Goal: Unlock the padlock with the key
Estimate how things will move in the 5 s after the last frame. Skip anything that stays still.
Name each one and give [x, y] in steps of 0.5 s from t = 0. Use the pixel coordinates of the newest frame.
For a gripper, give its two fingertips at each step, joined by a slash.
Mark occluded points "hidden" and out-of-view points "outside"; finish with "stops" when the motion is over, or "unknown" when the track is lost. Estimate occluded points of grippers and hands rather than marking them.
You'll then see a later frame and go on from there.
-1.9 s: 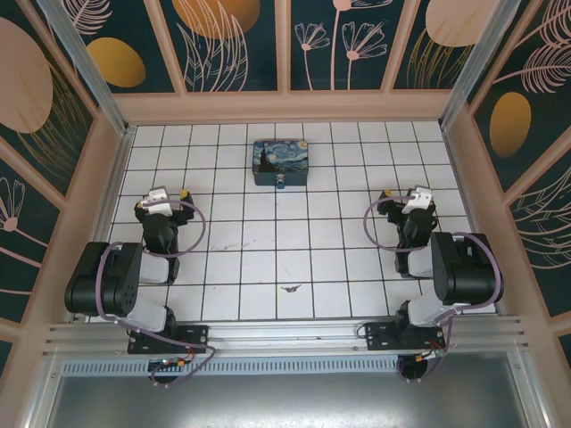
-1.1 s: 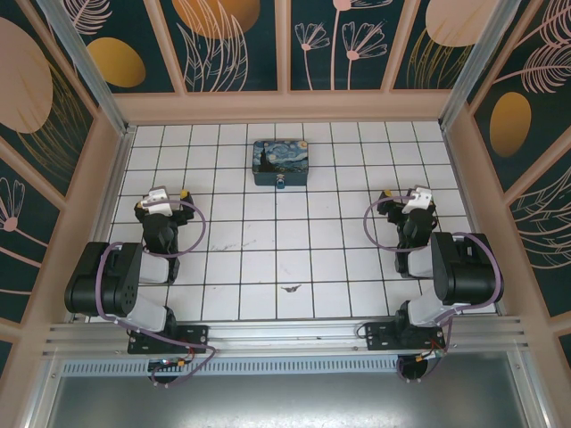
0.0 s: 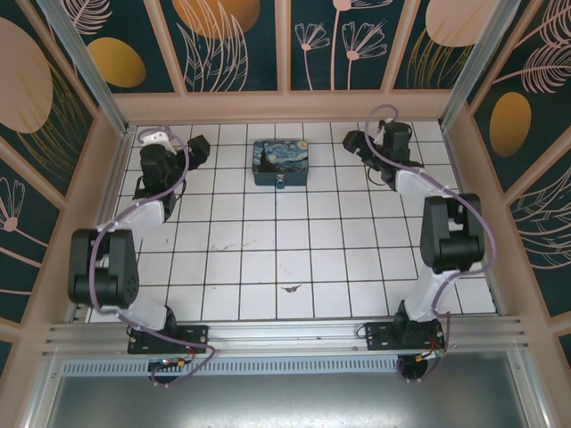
Starry Night tin box: [280, 162] [280, 162] [280, 162] [282, 179] [285, 196] [285, 204] stops
small blue padlock: [280, 184] [280, 184] [280, 184] [282, 202] [285, 220] [285, 228] stops
robot's left gripper: [177, 149]/[201, 138] [228, 142]/[246, 132] [246, 150]/[262, 140] [255, 163]/[271, 154] [257, 193]/[276, 184] [256, 198]/[278, 190] [239, 175]/[265, 168] [225, 202]/[249, 190] [224, 208]/[247, 195] stops
robot's right gripper: [348, 139]/[364, 150] [313, 143]/[326, 156] [301, 150]/[311, 160] [304, 157]/[308, 161] [307, 187]/[313, 192] [300, 192]/[316, 204] [316, 187]/[337, 195] [292, 264]/[311, 257] [286, 282]/[299, 269] [286, 286]/[297, 273] [287, 291]/[296, 279]

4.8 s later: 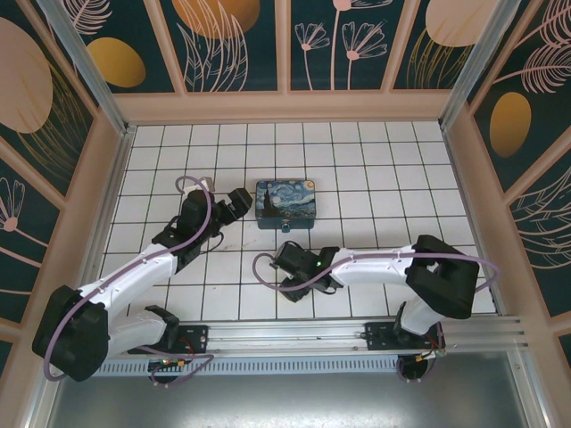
robot's left gripper: [224, 208]/[246, 195] [224, 209]/[246, 195] [224, 208]/[246, 194] [224, 209]/[246, 195] [225, 209]/[247, 195] [227, 208]/[248, 194] [232, 209]/[253, 195] [236, 213]/[256, 200] stops
robot's right gripper: [288, 289]/[298, 277] [283, 292]/[292, 280] [282, 287]/[292, 274] [281, 291]/[291, 278] [283, 295]/[293, 282] [284, 289]/[285, 288] [286, 275]/[287, 275] [287, 262]/[287, 262] [285, 264]/[301, 258] [281, 273]/[298, 265] [278, 275]/[293, 268]

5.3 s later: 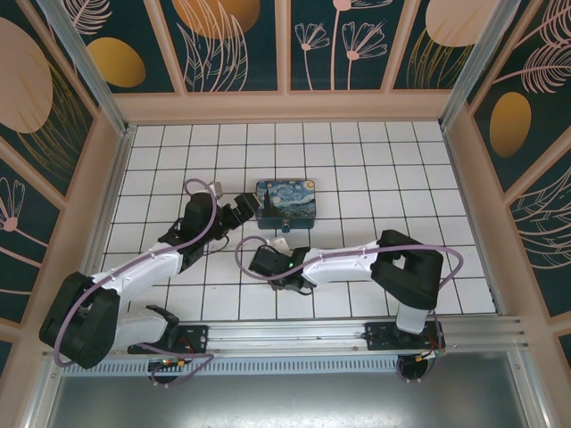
small metal keys on a ring: hidden hidden hidden hidden [305, 232] [301, 197] [290, 178] [283, 174] [280, 172] [279, 177] [281, 181]
robot's left gripper: [236, 215]/[255, 201] [236, 214]/[255, 200] [236, 214]/[255, 200] [238, 216]/[257, 202] [251, 209]/[264, 195] [277, 194]/[278, 176] [286, 184]/[281, 164] [291, 180]/[282, 159] stops
robot's right gripper: [277, 275]/[288, 270] [276, 276]/[287, 272] [279, 274]/[279, 274] [290, 252]/[290, 252] [312, 216]/[312, 216] [304, 185]/[304, 185] [295, 166]/[295, 166] [287, 167]/[287, 167] [282, 160]/[282, 160] [282, 165]/[282, 165] [286, 172]/[286, 172]

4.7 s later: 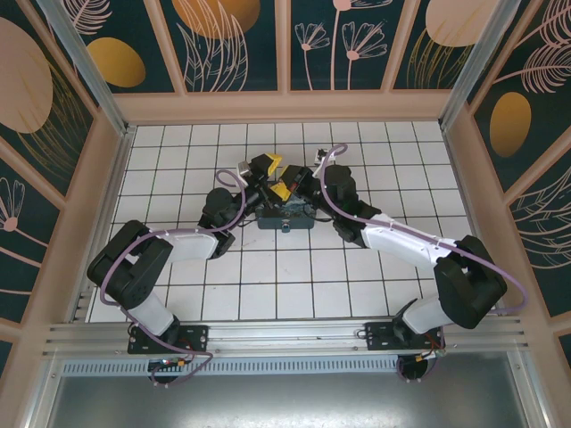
robot's left gripper: [291, 179]/[281, 158] [290, 179]/[280, 160] [287, 180]/[280, 165] [285, 177]/[282, 168] [284, 175]/[283, 173] [286, 181]/[281, 168] stops

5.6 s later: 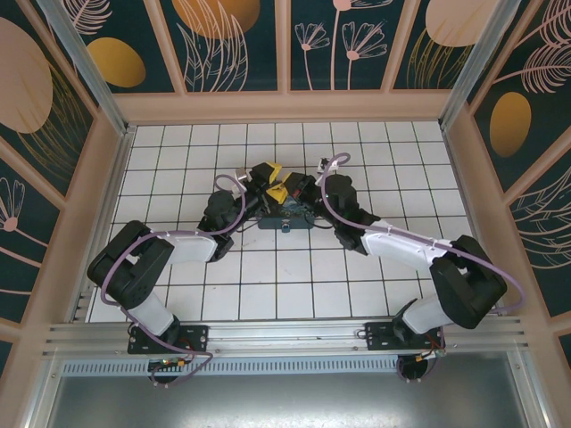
small metal keys on a ring: [281, 181] [282, 181] [283, 181] [283, 182] [286, 181] [293, 178] [292, 176] stops
robot's left gripper: [286, 183]/[280, 166] [285, 181]/[281, 170] [285, 180]/[282, 171] [282, 178]/[282, 177] [285, 178]/[285, 178] [292, 170]/[293, 170] [291, 171]/[291, 170] [290, 168]/[291, 168] [288, 168]/[288, 168] [286, 173]/[291, 168] [283, 169]/[287, 165]
robot's right gripper: [285, 177]/[285, 177] [288, 177]/[288, 177] [288, 177]/[289, 177] [288, 175]/[289, 175] [316, 182]/[325, 191] [309, 183]/[314, 185] [295, 183]/[298, 184] [290, 181]/[292, 182] [287, 178]/[287, 178] [286, 178]/[286, 178] [288, 183]/[288, 183]

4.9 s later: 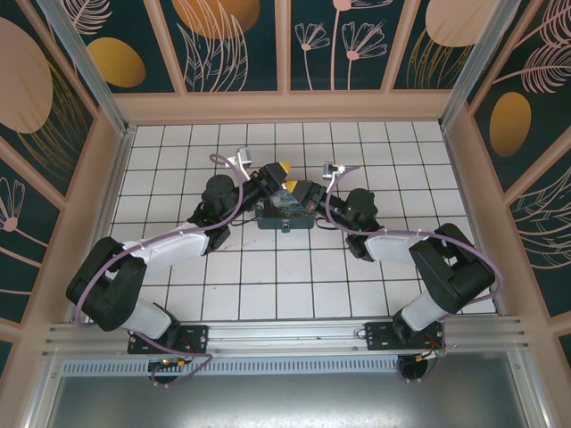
small metal keys on a ring: [289, 173] [289, 174] [286, 177] [286, 177] [286, 177] [286, 177] [286, 177] [286, 177] [286, 176] [282, 194] [278, 212]
robot's left gripper: [282, 170]/[288, 165] [283, 170]/[286, 167] [284, 172]/[286, 171] [285, 171]/[285, 171] [285, 171]/[285, 170] [285, 171]/[285, 170] [285, 171]/[285, 170] [285, 171]/[285, 170] [284, 171]/[285, 170] [266, 184]/[281, 176] [256, 227]/[276, 223]
robot's right gripper: [288, 183]/[288, 183] [289, 183]/[289, 183] [289, 183]/[289, 183] [288, 181]/[290, 183] [288, 181]/[289, 182] [288, 181]/[288, 182] [287, 182]/[288, 183] [286, 183]/[287, 184] [287, 184]/[287, 184] [301, 189]/[301, 189] [304, 188]/[304, 188]

